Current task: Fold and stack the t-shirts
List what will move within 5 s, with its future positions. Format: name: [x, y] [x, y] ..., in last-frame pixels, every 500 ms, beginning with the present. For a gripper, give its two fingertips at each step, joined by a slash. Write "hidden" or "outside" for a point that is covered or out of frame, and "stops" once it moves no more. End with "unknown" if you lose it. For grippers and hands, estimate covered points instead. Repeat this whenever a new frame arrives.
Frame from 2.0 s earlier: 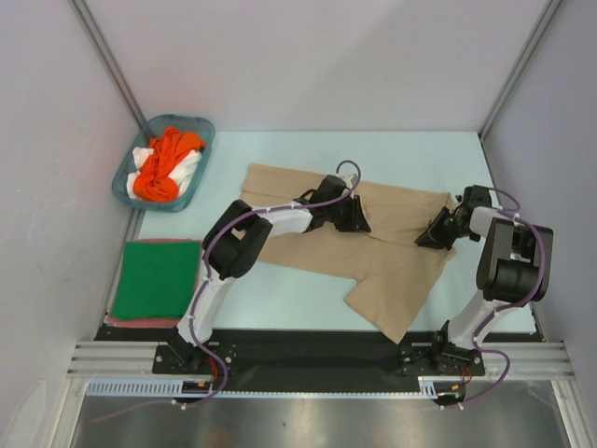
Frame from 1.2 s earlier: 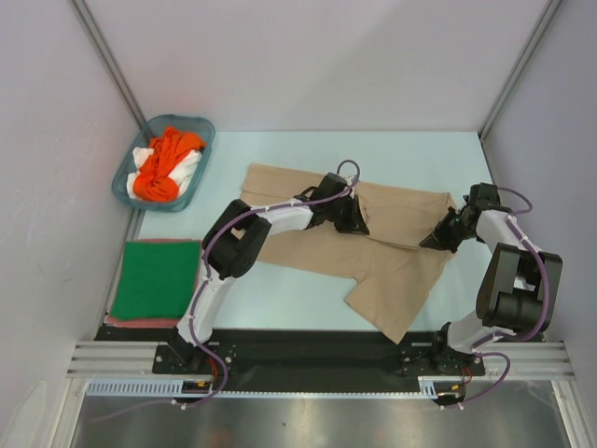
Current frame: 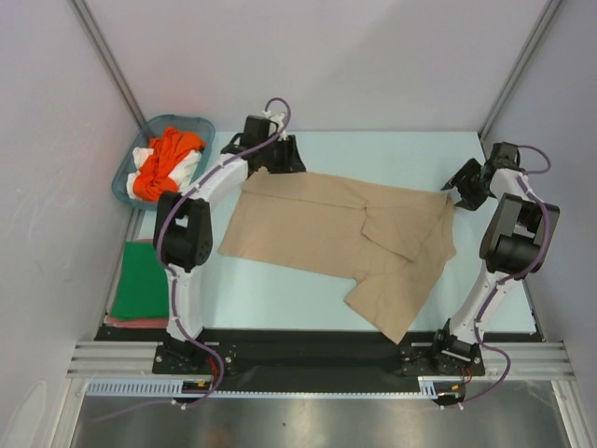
robot's left gripper: [295, 171]/[306, 170] [266, 171]/[278, 169] [265, 176]/[276, 173] [264, 196]/[274, 191] [231, 232]/[240, 228] [221, 249]/[229, 245] [228, 253]/[232, 250] [235, 248]/[235, 248] stops
robot's right gripper: [444, 189]/[457, 204] [440, 194]/[457, 205] [444, 198]/[458, 205] [449, 189]/[459, 194] [449, 191]/[477, 209] [425, 253]/[446, 272] [427, 284]/[445, 305] [425, 298]/[433, 307] [426, 307]/[431, 312] [426, 298]/[434, 308] [425, 302]/[427, 304]

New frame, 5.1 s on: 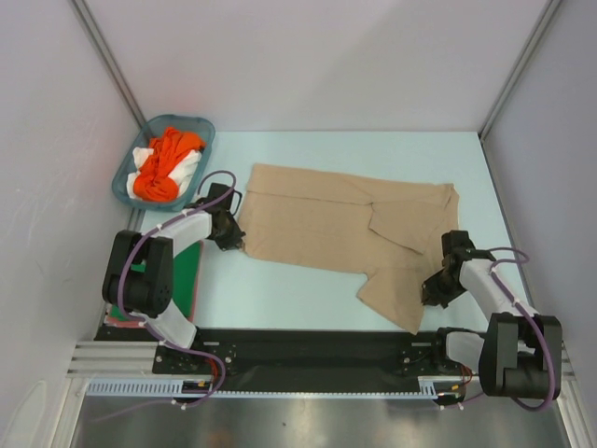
tan t-shirt: [359, 231] [357, 222] [355, 213] [354, 208] stops
robot's left gripper: [239, 246]/[239, 246] [239, 235]/[239, 235] [243, 205]/[243, 205] [248, 195]/[248, 195] [248, 192]/[248, 192] [246, 192]/[246, 192] [246, 192]/[246, 192] [242, 191]/[242, 191] [243, 190]/[243, 190] [228, 183]/[241, 176] [271, 205]/[279, 203]
robot's right gripper: [426, 302]/[426, 302] [441, 261]/[441, 261] [441, 236]/[441, 236] [441, 215]/[441, 215] [439, 216]/[439, 216] [436, 207]/[436, 207] [435, 199]/[435, 199] [438, 201]/[438, 201] [435, 204]/[436, 204] [443, 178]/[454, 188] [369, 220]/[380, 225]

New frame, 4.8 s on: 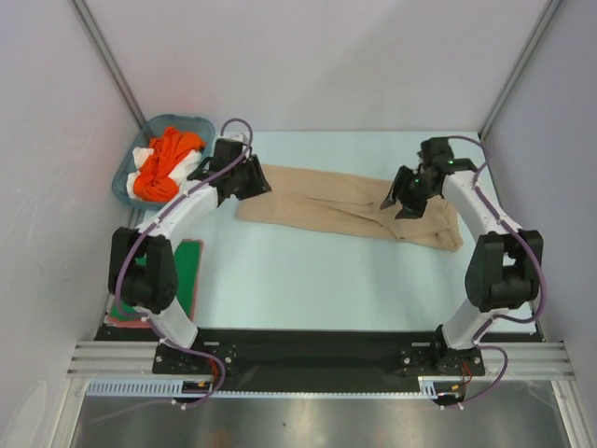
robot's left gripper: [259, 192]/[269, 189] [273, 210]/[281, 207] [281, 215]/[292, 211] [284, 212]/[293, 208] [279, 212]/[288, 208] [275, 215]/[283, 210] [274, 214]/[282, 209] [273, 214]/[281, 209] [273, 214]/[281, 209] [274, 215]/[282, 210] [276, 220]/[284, 215]
robot's right gripper: [382, 208]/[396, 216] [374, 214]/[386, 219] [429, 213]/[442, 229] [429, 221]/[436, 232] [372, 212]/[373, 212] [366, 217]/[366, 217] [370, 219]/[370, 219] [377, 220]/[377, 220] [374, 206]/[374, 206] [388, 187]/[408, 197] [404, 198]/[418, 206]

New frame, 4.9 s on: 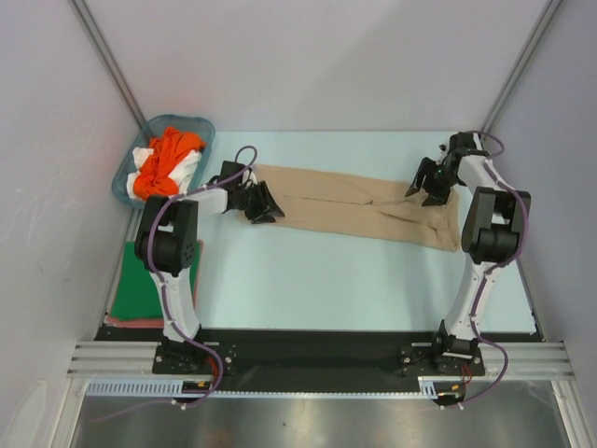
tan t-shirt: [352, 204] [352, 204] [352, 204] [352, 204] [352, 204] [352, 204] [352, 204] [352, 204] [352, 204] [354, 203] [365, 198]
robot's left gripper: [276, 220]/[284, 215] [276, 221]/[284, 216] [277, 221]/[285, 216] [277, 222]/[285, 217] [276, 223]/[284, 218] [276, 223]/[284, 217] [277, 223]/[285, 217] [265, 205]/[280, 198] [262, 221]/[276, 214] [260, 218]/[274, 212] [265, 170]/[281, 169]
robot's right gripper: [407, 195]/[423, 204] [401, 201]/[408, 205] [398, 209]/[400, 210] [389, 216]/[394, 219] [391, 211]/[396, 217] [378, 210]/[378, 210] [378, 207]/[378, 209] [425, 212]/[432, 233] [437, 242]/[443, 264] [453, 237]/[453, 237] [468, 168]/[470, 171]

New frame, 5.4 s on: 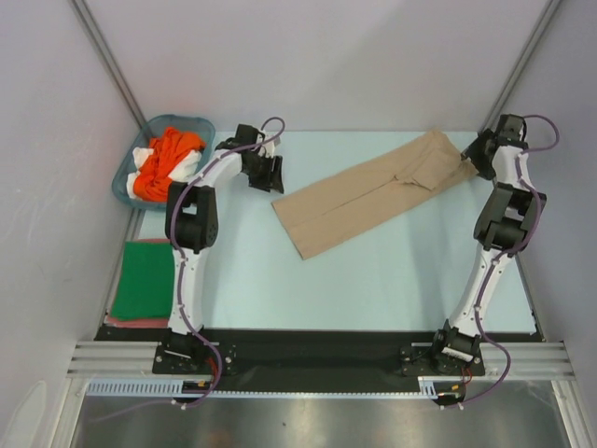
tan t-shirt: [373, 194] [373, 194] [374, 195] [358, 214] [348, 232] stops
robot's left gripper: [271, 190]/[283, 191] [276, 195]/[287, 196] [282, 203]/[283, 203] [273, 251]/[273, 251] [275, 291]/[276, 291] [277, 223]/[293, 223] [285, 222]/[301, 222] [274, 260]/[288, 261] [272, 282]/[284, 283] [277, 291]/[287, 292] [282, 293]/[288, 293]
robot's right gripper: [464, 159]/[479, 173] [434, 166]/[451, 180] [377, 228]/[390, 241] [413, 214]/[427, 229] [422, 183]/[433, 197] [415, 161]/[421, 171] [397, 149]/[397, 149] [404, 146]/[418, 159] [389, 215]/[405, 225] [350, 302]/[364, 310] [354, 310]/[366, 320]

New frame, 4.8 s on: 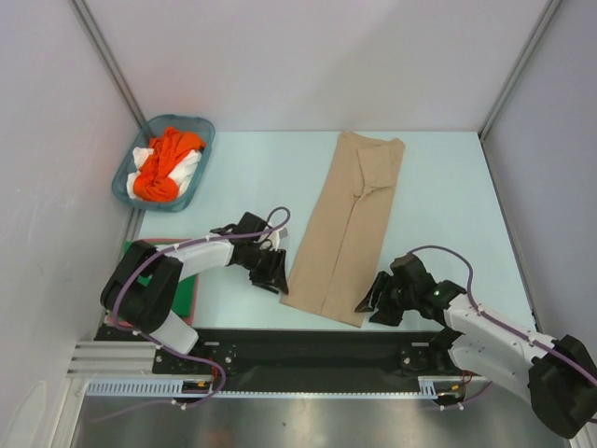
tan t-shirt: [347, 231] [347, 231] [349, 234] [353, 242] [354, 231] [355, 209] [355, 205] stops
robot's left gripper: [279, 292]/[288, 292] [285, 295]/[286, 295] [290, 303]/[290, 303] [314, 320]/[314, 320] [324, 299]/[324, 299] [331, 220]/[331, 220] [331, 203]/[331, 203] [324, 205]/[324, 205] [321, 199]/[324, 196] [305, 198]/[315, 194] [351, 211]/[357, 208]
robot's right gripper: [356, 310]/[369, 319] [353, 312]/[363, 320] [367, 321]/[367, 321] [388, 328]/[388, 328] [397, 300]/[397, 300] [398, 223]/[398, 223] [392, 207]/[392, 207] [392, 206]/[392, 206] [393, 199]/[396, 204] [405, 194]/[413, 203] [381, 206]/[382, 207]

